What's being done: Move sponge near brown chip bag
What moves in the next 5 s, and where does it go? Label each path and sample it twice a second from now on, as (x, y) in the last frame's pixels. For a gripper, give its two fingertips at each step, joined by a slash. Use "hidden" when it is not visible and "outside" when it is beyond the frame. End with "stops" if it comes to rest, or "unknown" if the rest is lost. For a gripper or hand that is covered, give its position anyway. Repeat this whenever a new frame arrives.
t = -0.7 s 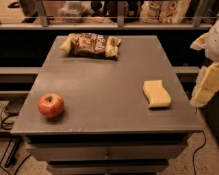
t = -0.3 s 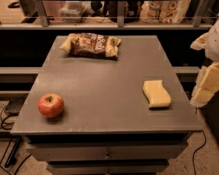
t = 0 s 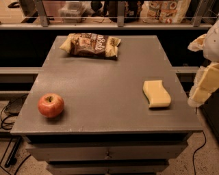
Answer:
yellow sponge: (157, 94) (157, 94) (157, 94) (157, 94) (157, 94) (157, 94) (156, 93) (152, 79) (144, 67) (140, 65) (128, 64)
robot gripper: (192, 104)/(189, 48) (177, 105)/(174, 53) (161, 108)/(161, 59) (152, 111)/(154, 65) (153, 112)/(155, 69) (155, 113)/(157, 75) (156, 108)/(157, 80) (153, 92)/(153, 67) (147, 81)/(146, 56) (143, 78)/(143, 54) (129, 76)/(131, 55)

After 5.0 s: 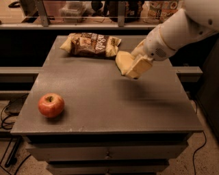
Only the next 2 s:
yellow sponge: (128, 64) (121, 56) (114, 49) (108, 43) (107, 39)
robot gripper: (129, 76)/(131, 55) (121, 68)/(123, 49) (112, 60)/(116, 42) (106, 53)/(111, 37) (104, 50)/(110, 34)

